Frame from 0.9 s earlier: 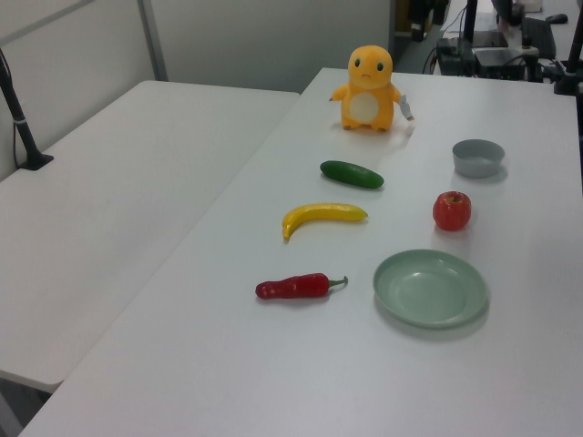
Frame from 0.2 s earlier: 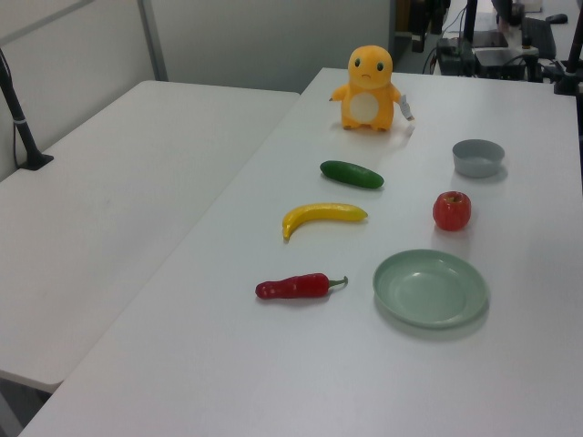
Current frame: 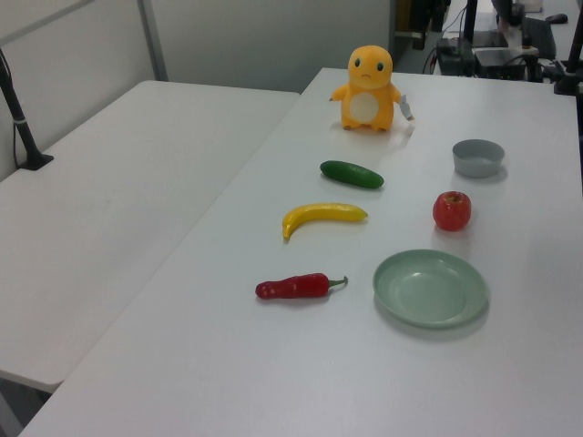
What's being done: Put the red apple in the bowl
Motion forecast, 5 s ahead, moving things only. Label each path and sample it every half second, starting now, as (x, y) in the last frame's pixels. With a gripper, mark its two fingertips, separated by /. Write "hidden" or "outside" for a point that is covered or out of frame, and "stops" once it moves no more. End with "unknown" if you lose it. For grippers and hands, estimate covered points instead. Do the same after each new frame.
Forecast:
gripper: (436, 33)/(419, 50) (451, 33)/(435, 49) (474, 44)/(461, 59) (495, 88)/(488, 107) (492, 122)/(491, 143) (475, 148)/(473, 169) (469, 164)/(467, 186) (459, 179)/(456, 201) (455, 191)/(453, 213) (454, 201)/(453, 218) (453, 200)/(452, 217)

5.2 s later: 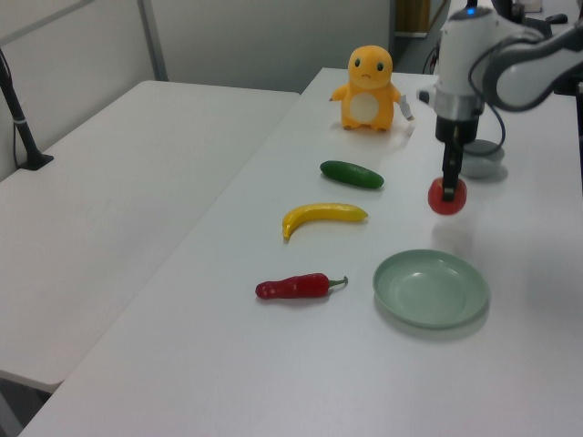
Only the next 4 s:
red apple: (447, 196) (452, 123) (482, 78) (484, 92) (474, 133) (476, 151) stops
gripper: (450, 184)/(449, 201) (455, 110)/(451, 123) (488, 66)/(484, 76) (487, 82)/(486, 93) (476, 122)/(474, 134) (478, 142)/(476, 155) (477, 132)/(472, 149) (466, 57)/(454, 73) (469, 46)/(448, 59)

